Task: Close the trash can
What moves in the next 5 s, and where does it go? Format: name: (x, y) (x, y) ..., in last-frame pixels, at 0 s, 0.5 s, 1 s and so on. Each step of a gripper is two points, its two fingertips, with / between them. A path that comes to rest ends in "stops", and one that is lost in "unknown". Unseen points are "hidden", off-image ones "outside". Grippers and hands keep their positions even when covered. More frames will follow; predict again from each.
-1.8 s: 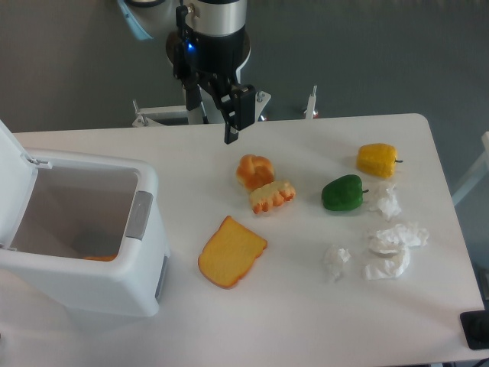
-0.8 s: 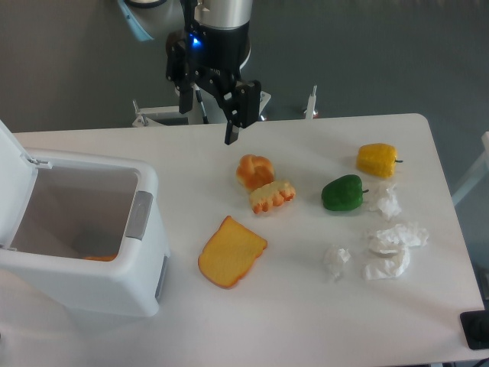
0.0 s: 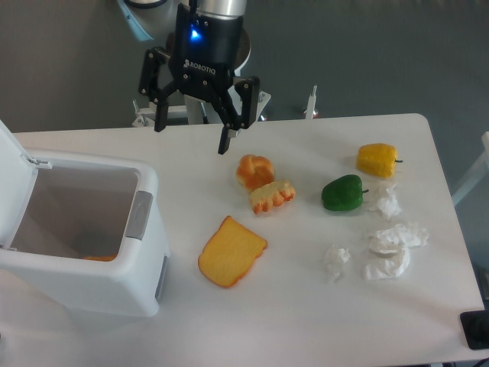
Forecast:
gripper: (221, 151)/(164, 130) (207, 145)/(139, 127) (140, 137)/(67, 104) (83, 116)/(5, 70) (36, 104)/outside (1, 87)/outside outside outside outside outside outside

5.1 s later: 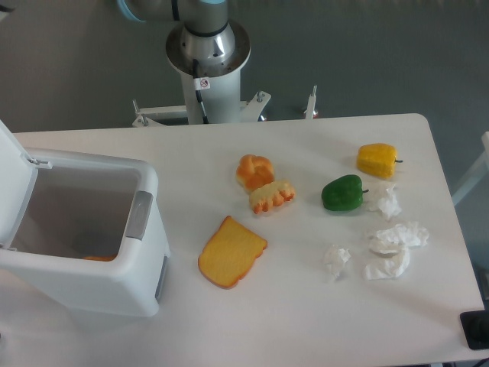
white trash can lid: (11, 180) (11, 177) (11, 173) (26, 183) (48, 196) (56, 201) (60, 204) (62, 205) stops
gripper: outside outside outside outside (44, 200)/outside (81, 210)/(24, 181) (97, 211)/(39, 184) (98, 213)/(41, 186) (105, 206)/(49, 181) stops

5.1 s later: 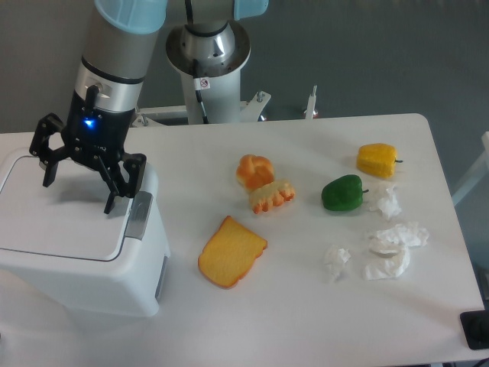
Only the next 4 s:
gripper: (107, 209)/(51, 184) (107, 209)/(51, 185) (108, 210)/(52, 186) (110, 210)/(54, 186) (127, 208)/(68, 185) (179, 205)/(117, 186) (250, 193)/(192, 177) (324, 177)/(278, 157) (369, 155)/(331, 129)

